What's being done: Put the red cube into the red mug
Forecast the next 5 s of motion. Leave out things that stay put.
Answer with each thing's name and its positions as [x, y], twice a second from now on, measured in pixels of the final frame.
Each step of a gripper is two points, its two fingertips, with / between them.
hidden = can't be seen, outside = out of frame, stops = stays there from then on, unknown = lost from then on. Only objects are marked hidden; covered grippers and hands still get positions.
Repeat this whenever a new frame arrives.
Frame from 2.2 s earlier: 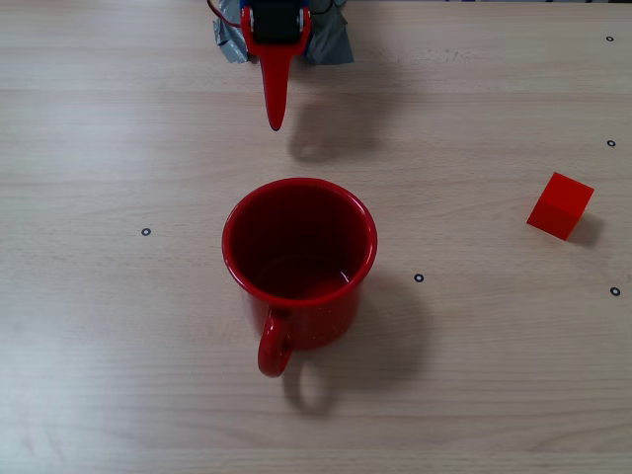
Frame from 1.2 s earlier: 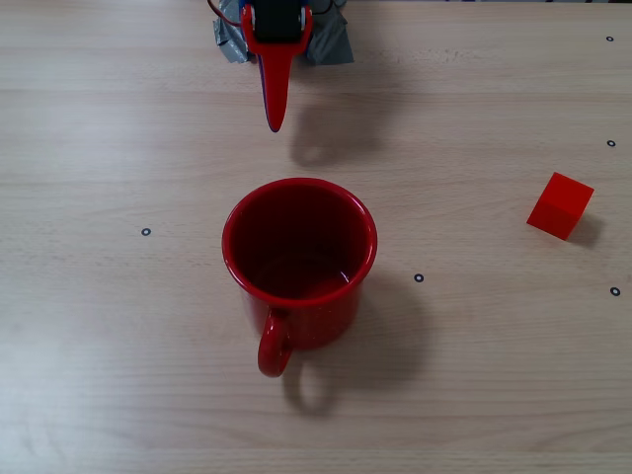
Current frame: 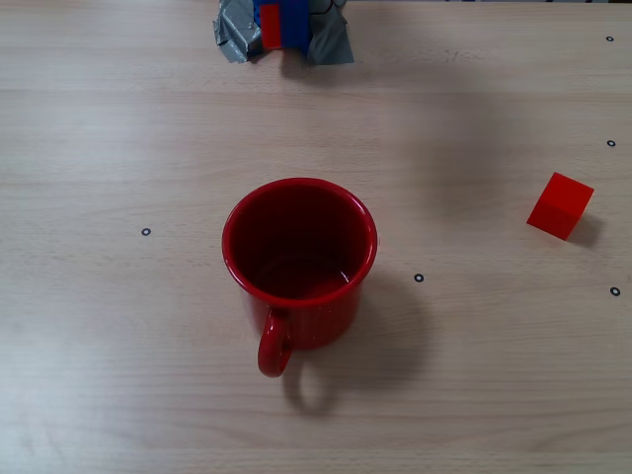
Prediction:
red cube: [560, 206] [560, 206] [560, 206] [560, 206] [560, 206] [560, 206] [560, 206] [560, 206] [553, 203] [544, 198] [534, 193]
red and blue gripper: outside outside [594, 27]/[608, 20] [576, 65]/[615, 63] [556, 108]/[623, 112] [537, 152]/[630, 162] [532, 172]/[630, 191] [528, 190]/[630, 219] [522, 192]/[609, 222] [515, 191]/[583, 219] [508, 190]/[557, 217]

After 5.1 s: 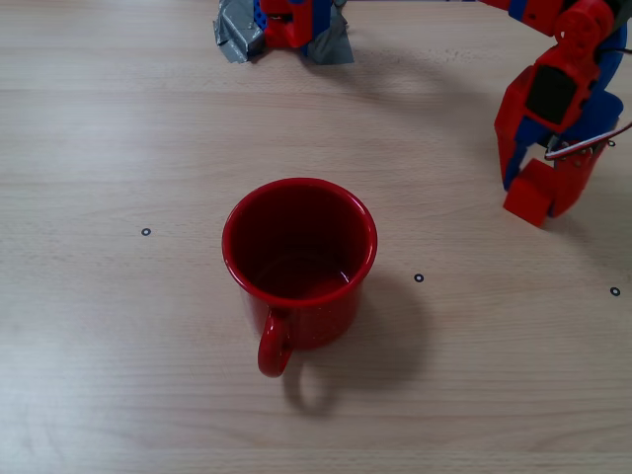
red cube: [533, 193] [522, 87] [440, 13] [362, 17] [310, 175] [303, 211] [300, 246] [304, 269] [294, 271] stops
red and blue gripper: [508, 190]/[553, 216] [494, 90]/[547, 111] [445, 25]/[497, 44] [336, 12]/[357, 41] [293, 166]/[312, 197] [288, 200]/[305, 229] [283, 225]/[303, 266] [283, 227]/[312, 300] [283, 228]/[312, 301] outside [251, 61]/[255, 63]

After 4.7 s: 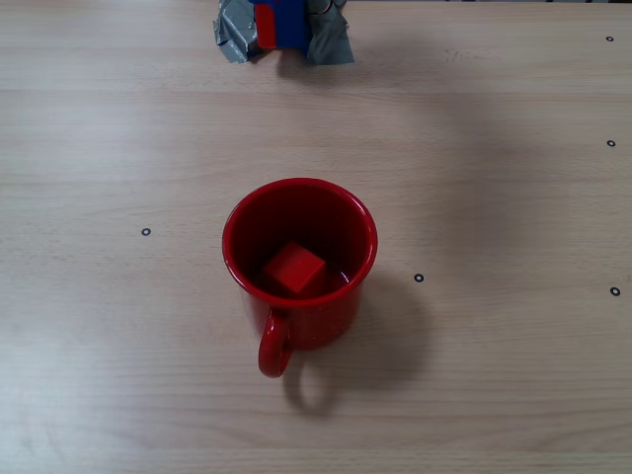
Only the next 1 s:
red and blue gripper: outside [253, 65]/[257, 67] [282, 126]/[284, 127]

